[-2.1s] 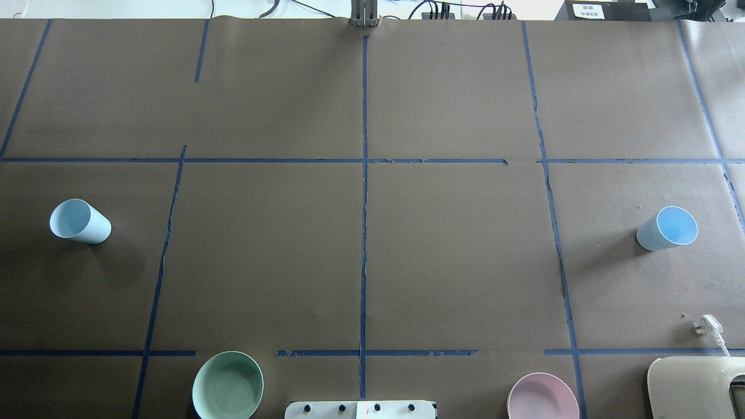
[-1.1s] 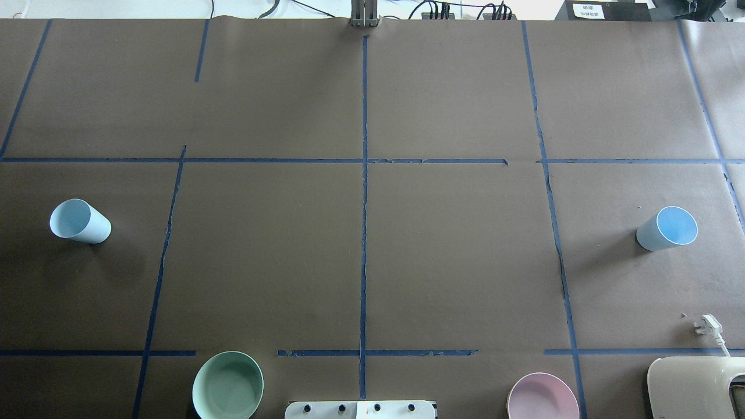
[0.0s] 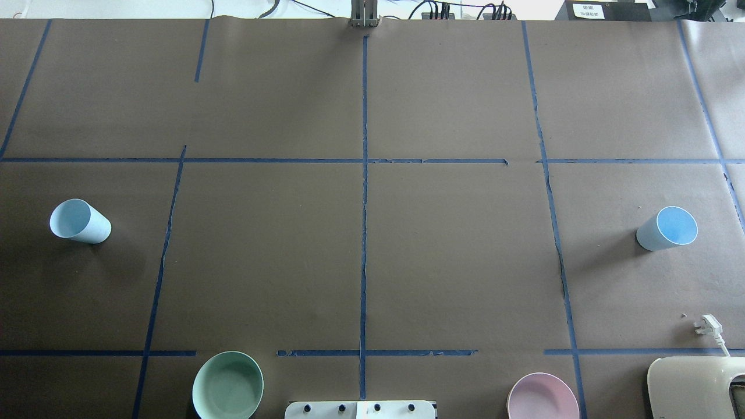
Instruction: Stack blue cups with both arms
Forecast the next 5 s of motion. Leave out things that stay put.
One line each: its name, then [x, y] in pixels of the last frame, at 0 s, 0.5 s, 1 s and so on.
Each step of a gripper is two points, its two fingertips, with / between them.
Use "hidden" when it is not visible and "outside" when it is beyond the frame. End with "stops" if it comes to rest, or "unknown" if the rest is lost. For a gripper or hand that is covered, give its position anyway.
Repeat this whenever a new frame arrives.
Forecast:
pale blue cup: [80, 221] [80, 221] [80, 221] [80, 221] [80, 221] [95, 220] [198, 215] [329, 235] [361, 236] [369, 228] [368, 215]
robot's left gripper: outside outside outside/[28, 212] [12, 223]/[56, 219] [37, 230]/[78, 228] [68, 231]/[75, 230] [193, 217]/[194, 216] [316, 248]/[317, 248] [343, 245]/[345, 245] [351, 236]/[353, 236] [350, 222]/[351, 222]

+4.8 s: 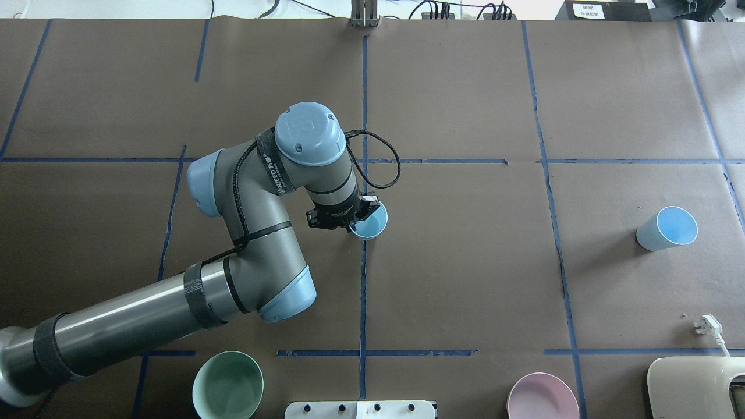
pale blue cup: [368, 220] [368, 210] [369, 207] stops
blue cup: [667, 228] [667, 228] [667, 228] [667, 228] [667, 228] [667, 228] [667, 228] [667, 228] [631, 206] [501, 177] [391, 185]
robot's left gripper: [350, 229]/[352, 228] [350, 217]/[352, 217] [351, 215]/[354, 215] [337, 214]/[360, 206] [270, 206]/[315, 193] [245, 203]/[290, 190] [245, 203]/[290, 190] [244, 202]/[290, 189] [222, 201]/[268, 192] [188, 210]/[234, 204] [186, 213]/[232, 207]
robot's right gripper: outside outside outside outside [714, 198]/outside [681, 211]/[722, 207] [668, 221]/[706, 218] [670, 225]/[694, 222] [650, 207]/[652, 207] [507, 178]/[509, 178] [402, 190]/[404, 190]

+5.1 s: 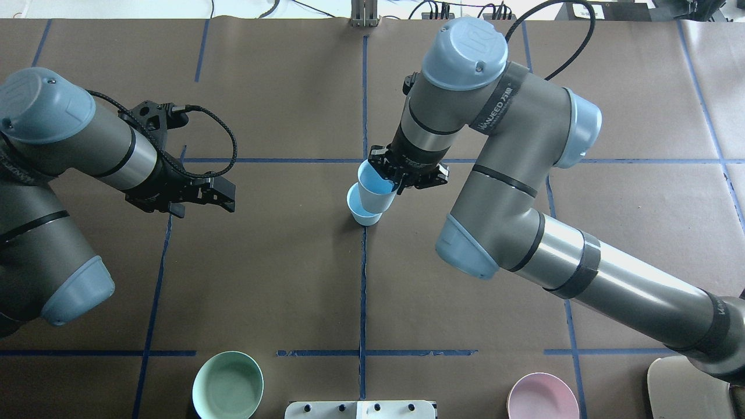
blue cup: [377, 186] [368, 188] [366, 188] [366, 192] [367, 197] stops
robot's left gripper: [186, 213]/[232, 208] [186, 213]/[232, 208] [186, 213]/[232, 208] [185, 213]/[231, 208] [181, 213]/[226, 209] [117, 205]/[162, 211] [1, 167]/[44, 181] outside outside outside outside
robot's right gripper: [398, 189]/[399, 190] [386, 191]/[388, 192] [385, 189]/[386, 190] [386, 185]/[387, 186] [371, 183]/[400, 190] [430, 167]/[476, 176] [563, 165]/[607, 163] [700, 170]/[742, 161] outside outside outside

